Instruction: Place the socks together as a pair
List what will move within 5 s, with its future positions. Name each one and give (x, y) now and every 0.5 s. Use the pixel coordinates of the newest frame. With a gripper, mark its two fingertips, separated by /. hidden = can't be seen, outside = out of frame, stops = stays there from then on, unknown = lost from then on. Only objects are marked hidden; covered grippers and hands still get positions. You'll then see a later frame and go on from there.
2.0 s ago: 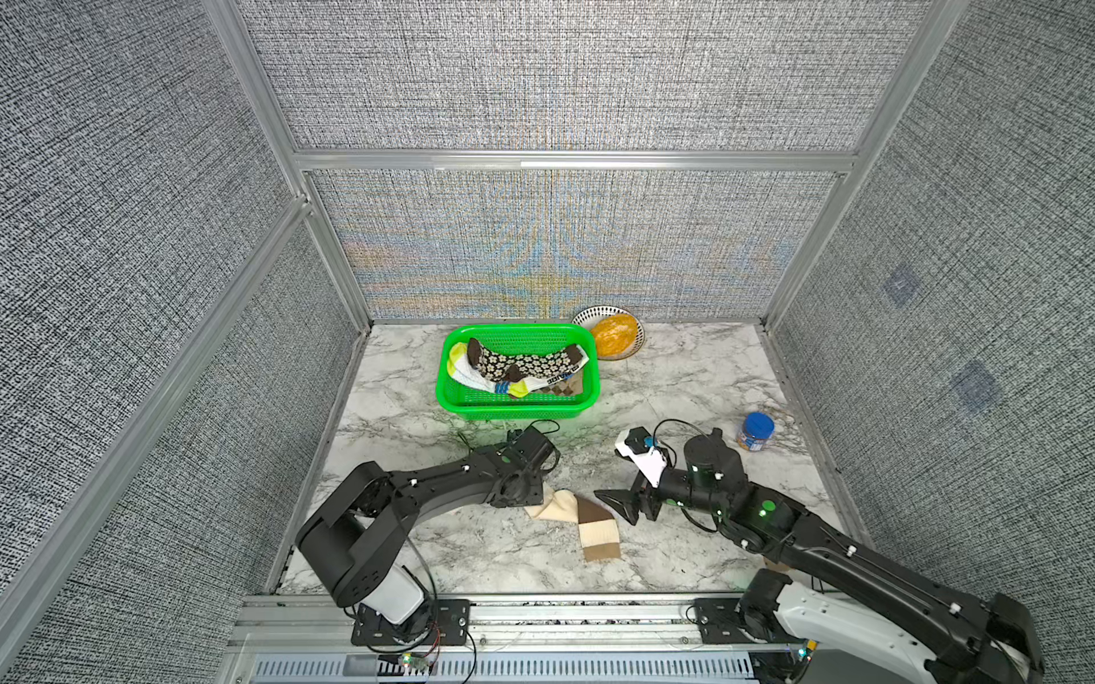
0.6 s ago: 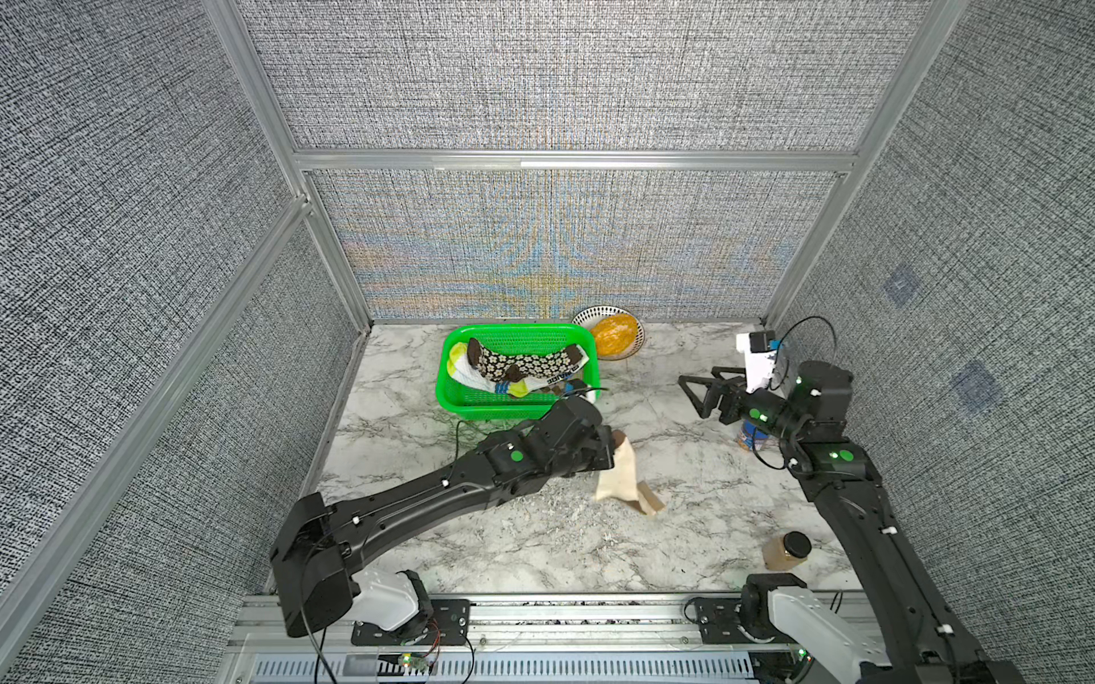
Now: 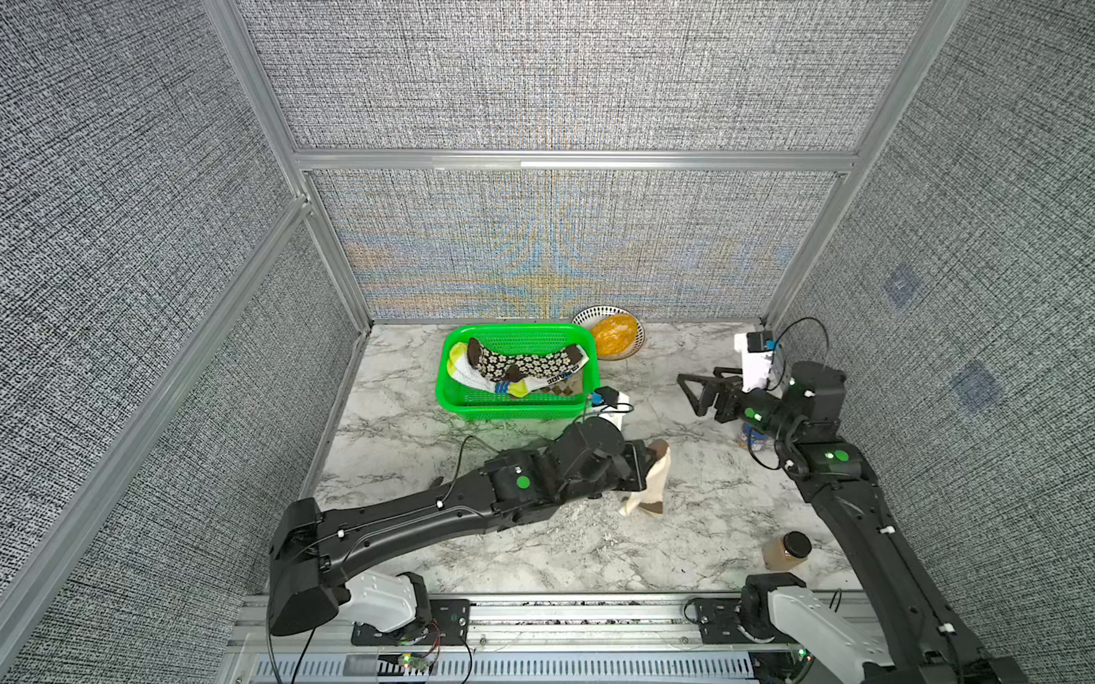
cream and brown striped sock: (650, 481) (637, 494) (581, 511) (570, 515) stops
cream and brown striped sock: hidden hidden (464, 492) (464, 492) (464, 492) (480, 478) (556, 460) (618, 485) (621, 484) (623, 479) (626, 498)
robot's left gripper: (653, 454)/(656, 454) (608, 440)/(610, 439) (524, 481)/(526, 480) (440, 494)/(482, 469) (418, 509)/(444, 490) (451, 479)/(453, 478) (546, 431)/(548, 430) (614, 438)/(616, 438) (579, 447)/(581, 448) (616, 461)/(618, 461) (601, 442)/(603, 442)
robot's right gripper: (680, 376)/(714, 370) (675, 379)/(707, 373) (605, 464)/(634, 452) (576, 480)/(608, 467) (575, 480)/(605, 464) (580, 479)/(608, 460) (614, 434)/(645, 426) (650, 411)/(684, 406) (639, 435)/(668, 427) (644, 437)/(676, 428) (644, 425)/(676, 415)

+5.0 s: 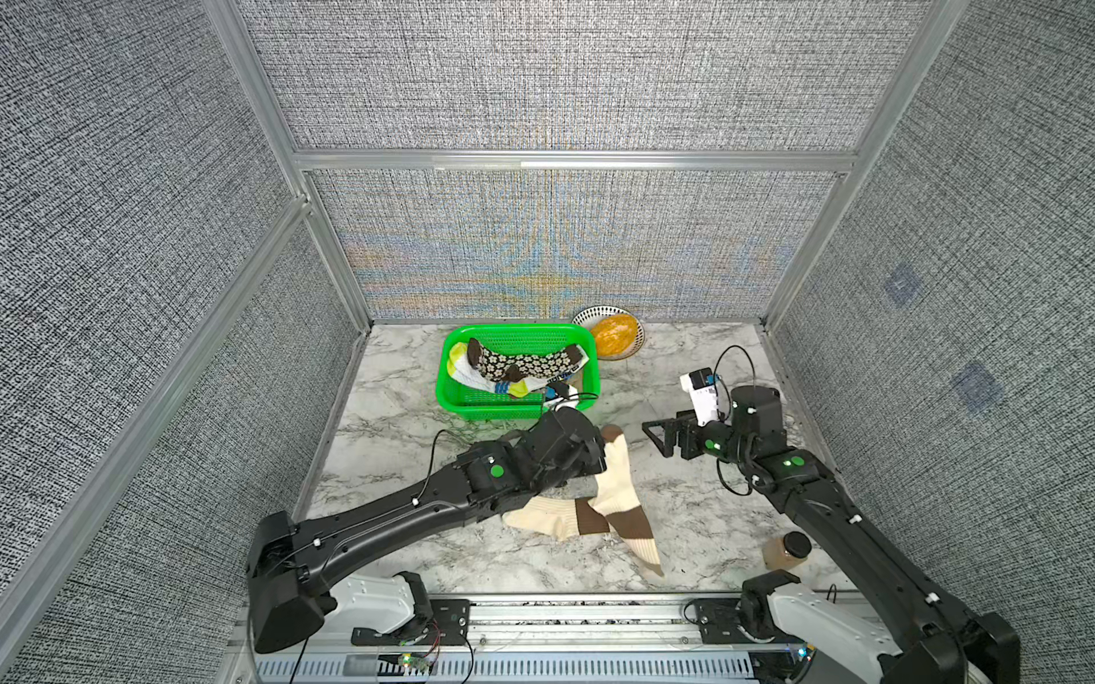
cream and brown striped sock: (626, 498) (587, 492) (574, 497) (569, 498) (598, 482) (607, 477) (587, 476) (577, 471) (575, 464) (575, 456) (564, 497)
robot's left gripper: (602, 442)/(604, 442) (543, 441)/(545, 440) (556, 464)/(558, 463) (572, 462)/(574, 462) (617, 424)/(619, 424) (632, 429)/(633, 428) (549, 438)/(551, 437) (536, 426)/(538, 425) (536, 423)/(537, 423) (534, 421)/(536, 420) (507, 466)/(509, 465)
robot's right gripper: (644, 425)/(676, 415) (620, 461)/(650, 446) (611, 462)/(643, 444) (621, 450)/(654, 434) (627, 455)/(659, 439) (632, 465)/(664, 451) (608, 504)/(637, 491) (590, 524)/(620, 513) (586, 508)/(603, 505) (594, 483)/(596, 483) (610, 530)/(611, 530)

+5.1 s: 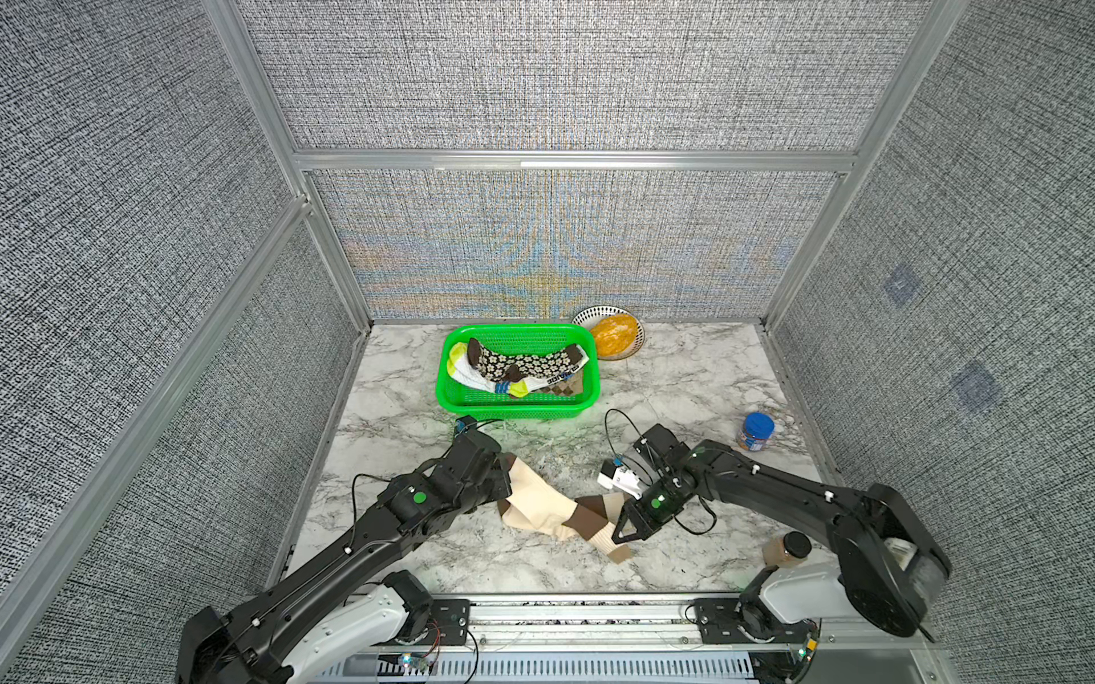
cream and brown striped sock: (570, 515) (570, 515) (570, 515) (570, 515) (570, 515) (570, 515) (570, 515) (569, 507) (564, 471) (525, 383) (518, 366)
cream and brown striped sock: (561, 508) (565, 496) (564, 496) (562, 494) (562, 495) (567, 505) (568, 509) (569, 504) (564, 466) (525, 378) (518, 363)
robot's left gripper: (502, 473)/(504, 473) (499, 464)/(501, 464) (494, 467)/(496, 467) (494, 468)/(496, 467) (501, 471)/(503, 471) (498, 495)/(500, 495) (500, 502)/(504, 501) (487, 503)/(522, 491) (524, 484)/(526, 483) (479, 374)/(482, 373) (479, 351)/(490, 347)
robot's right gripper: (614, 540)/(615, 539) (603, 484)/(627, 474) (613, 500)/(628, 499) (612, 496)/(613, 496) (616, 480)/(617, 480) (630, 491)/(630, 491) (633, 496)/(638, 496) (621, 499)/(641, 499) (611, 468)/(613, 468) (567, 361)/(568, 362) (552, 344)/(562, 348)

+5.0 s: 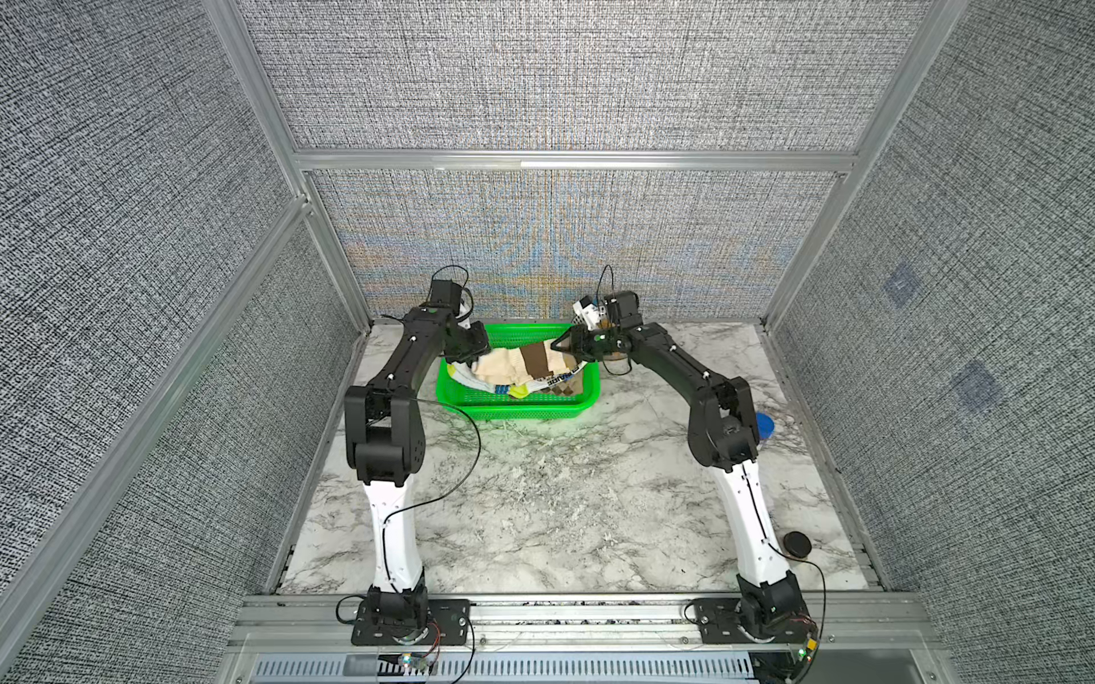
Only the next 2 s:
robot's left gripper: (479, 351)/(490, 347) (406, 344)/(452, 328) (377, 436)/(423, 422) (401, 421)/(444, 417) (404, 415)/(446, 411)
robot's right gripper: (552, 344)/(562, 348) (631, 353)/(662, 354) (701, 439)/(744, 444) (700, 432)/(744, 433) (710, 407)/(755, 414)

